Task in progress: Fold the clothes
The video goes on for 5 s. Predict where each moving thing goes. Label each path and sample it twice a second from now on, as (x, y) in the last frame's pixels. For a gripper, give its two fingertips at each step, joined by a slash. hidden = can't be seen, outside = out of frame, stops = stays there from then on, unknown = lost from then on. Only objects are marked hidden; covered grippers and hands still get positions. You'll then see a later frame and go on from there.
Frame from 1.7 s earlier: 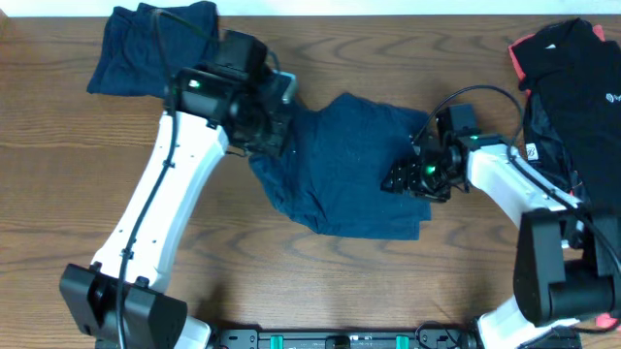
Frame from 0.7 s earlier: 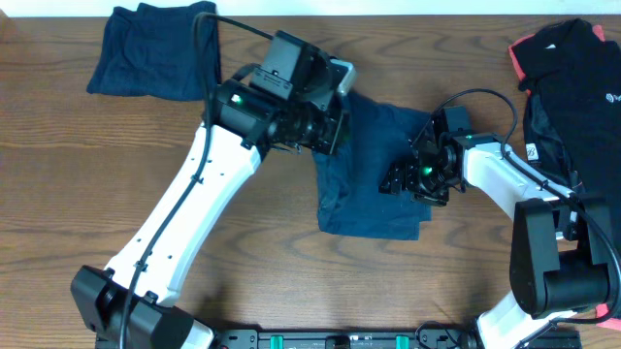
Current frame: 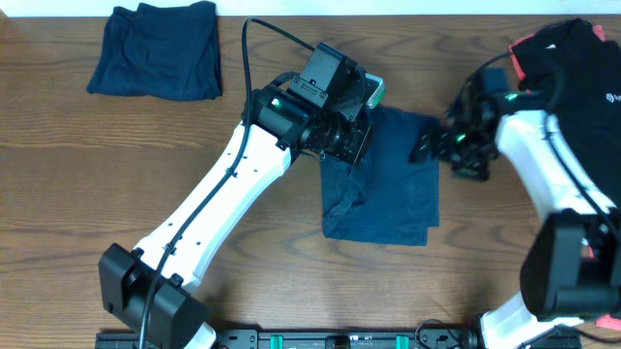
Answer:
navy blue shorts: (379, 174) (378, 173) (376, 172) (379, 173) (403, 185) (414, 191) (417, 189) stops
robot's left gripper: (365, 144)/(367, 145) (331, 147)/(332, 147) (313, 125)/(314, 125) (342, 137)/(343, 137) (392, 151)/(393, 152) (407, 159)/(408, 160) (437, 171)/(442, 175) (416, 168)/(425, 174) (311, 136)/(331, 140) (329, 161)/(340, 164) (332, 158)/(344, 161)
robot's right gripper: (414, 157)/(456, 171) (453, 160)/(495, 175) (449, 161)/(492, 176) (450, 160)/(493, 174) (462, 161)/(506, 177) (473, 166)/(517, 185) (494, 166)/(538, 189) (482, 161)/(523, 184) (471, 156)/(490, 165) (456, 170)/(456, 170) (468, 185)/(468, 185)

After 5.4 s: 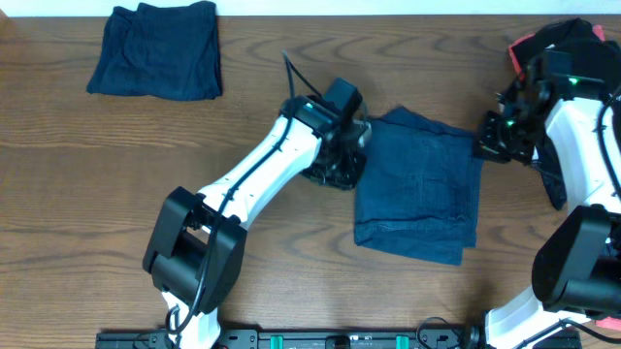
navy blue shorts: (418, 187) (418, 187) (418, 187) (418, 187) (418, 187) (411, 193) (399, 201) (397, 202) (396, 201) (382, 192) (374, 186)
robot's left gripper: (349, 186)/(350, 187) (368, 209)/(368, 209) (360, 234)/(361, 234) (340, 253)/(341, 253) (375, 194)/(376, 195) (366, 227)/(366, 227) (343, 219)/(344, 220) (364, 159)/(365, 160) (357, 161)/(357, 162) (319, 148)/(321, 148) (303, 172)/(306, 172)
robot's right gripper: (474, 154)/(474, 154) (457, 145)/(457, 145) (446, 167)/(446, 167) (438, 186)/(438, 186) (434, 187)/(434, 187) (434, 188)/(434, 188) (438, 188)/(438, 188) (437, 188)/(437, 188) (432, 191)/(432, 191) stops

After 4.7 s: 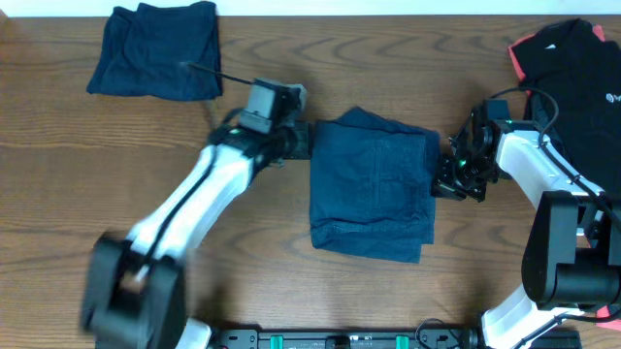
navy blue shorts: (374, 186) (374, 186) (373, 187) (371, 190) (369, 192) (369, 193) (377, 193) (370, 171) (322, 114) (283, 68) (282, 69)
robot's left gripper: (306, 139)/(310, 139) (315, 201)/(318, 201) (325, 239)/(326, 239) (308, 233)/(322, 236) (278, 182)/(318, 186) (295, 190)/(330, 192) (326, 196)/(341, 198) (334, 189)/(335, 189) (291, 94)/(292, 94) (259, 46)/(260, 46) (257, 69)/(258, 69)
robot's right gripper: (433, 193)/(433, 193) (432, 191)/(432, 191) (432, 192)/(433, 192) (432, 192)/(433, 192) (431, 192)/(432, 192) (414, 185)/(444, 199) (411, 187)/(448, 205) (420, 193)/(456, 214) (421, 195)/(456, 216) (420, 202)/(456, 223) (420, 202)/(457, 223)

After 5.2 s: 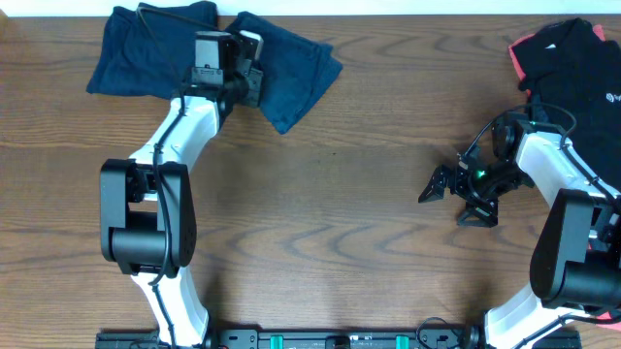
navy blue shorts: (281, 70) (270, 69) (261, 71) (265, 76) (263, 76) (259, 76) (259, 76) (259, 76) (263, 76) (274, 78) (249, 66)
robot's left gripper: (251, 77)/(252, 77) (220, 56)/(221, 56) (220, 64)/(221, 65) (220, 98)/(243, 95) (179, 46)/(208, 41) (153, 49)/(176, 28) (180, 79)/(194, 51) (182, 83)/(195, 55) (187, 74)/(196, 56) (201, 60)/(202, 59) (220, 33)/(221, 32)

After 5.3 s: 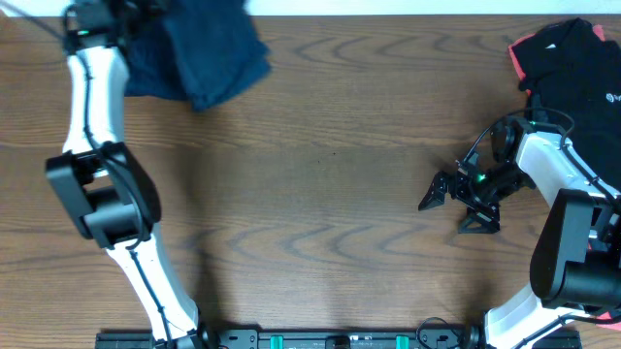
navy blue shorts: (210, 48) (186, 54) (161, 64) (156, 66) stops
folded navy garment: (158, 53) (155, 55) (146, 57) stops
robot's left gripper: outside (97, 31)/(103, 26) (50, 95)/(65, 75) (64, 87)/(68, 81) (96, 45)/(97, 45) (108, 90)/(111, 88) (95, 72)/(97, 71) (151, 59)/(155, 56) (181, 78)/(188, 74) (182, 78)/(195, 71) (147, 18)/outside
robot's right gripper: (421, 209)/(458, 231) (421, 211)/(458, 233) (421, 213)/(459, 235) (421, 213)/(458, 235) (421, 213)/(458, 234) (420, 213)/(457, 235) (419, 213)/(456, 234) (415, 213)/(452, 232) (413, 213)/(451, 232) (413, 214)/(451, 233) (409, 206)/(444, 226)

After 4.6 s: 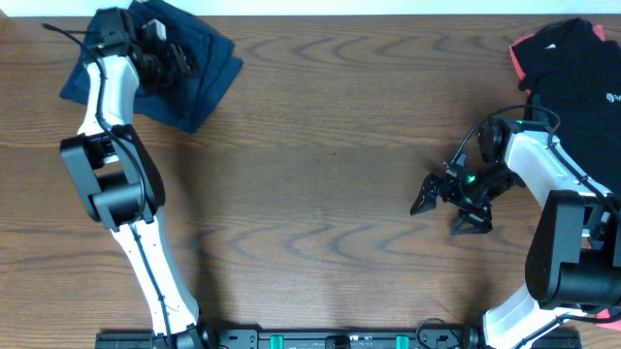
robot's left gripper: (178, 73)/(195, 64) (142, 17)/outside (122, 142)/(177, 119) (127, 244)/(185, 221) (153, 267)/(205, 248) (154, 260)/(203, 238) stops
robot's right gripper: (412, 213)/(450, 232) (410, 202)/(446, 220) (431, 202)/(473, 210) (440, 247)/(486, 254) (441, 227)/(485, 234) (441, 227)/(485, 235) (441, 227)/(485, 235) (454, 217)/(502, 221) (442, 195)/(488, 192) (463, 189)/(509, 197) (453, 193)/(504, 194)

